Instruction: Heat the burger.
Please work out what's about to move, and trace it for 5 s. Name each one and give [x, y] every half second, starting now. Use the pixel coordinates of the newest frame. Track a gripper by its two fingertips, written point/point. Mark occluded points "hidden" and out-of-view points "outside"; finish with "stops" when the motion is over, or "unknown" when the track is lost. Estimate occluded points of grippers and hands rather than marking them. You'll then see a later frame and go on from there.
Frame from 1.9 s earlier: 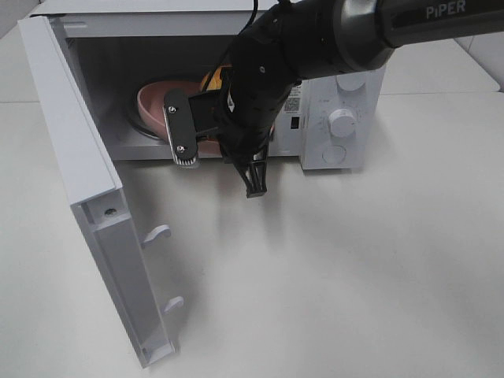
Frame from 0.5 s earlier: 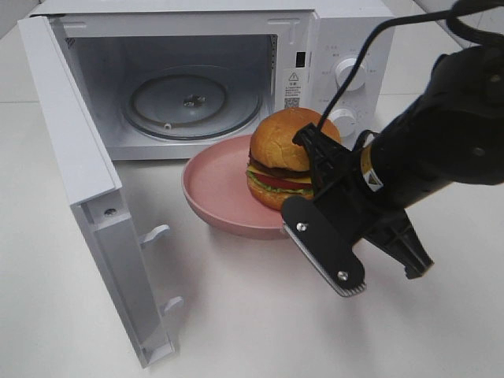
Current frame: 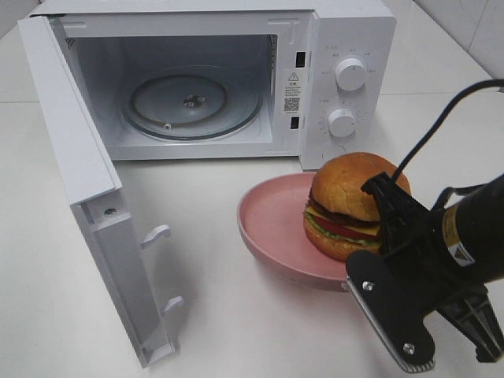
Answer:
pink plate: [322, 231] [390, 227] [440, 239] [459, 234] [460, 225] stops
burger: [356, 207] [428, 213] [477, 230] hidden hidden [476, 228] stops
right gripper: [384, 259]/[387, 275] [433, 260]/[435, 275] [459, 271]/[459, 287] [454, 262]/[453, 279] [441, 248]/[435, 268] [426, 239]/[412, 262] [414, 222]/[390, 228] [461, 188]/[441, 163] [490, 167]/[472, 124] outside outside

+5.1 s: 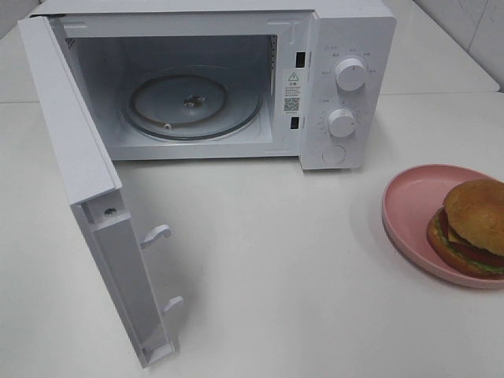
white microwave door: [93, 185] [93, 185] [93, 185] [93, 185] [93, 185] [93, 185] [93, 185] [93, 185] [130, 164] [174, 102] [175, 96]
left gripper: outside outside outside outside outside [9, 124]/[0, 110] [25, 137]/[5, 117] [48, 148]/[31, 123] [82, 154]/[68, 129] [138, 136]/[126, 108] [215, 128]/[201, 100]

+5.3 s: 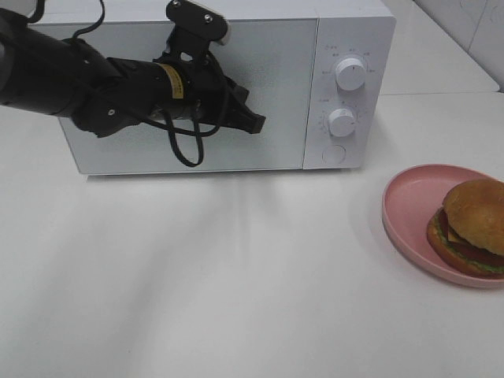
left gripper: [262, 124]/[247, 96] [261, 126]/[246, 101] [261, 128]/[246, 106] [215, 78]/[202, 63] outside outside outside outside outside outside outside

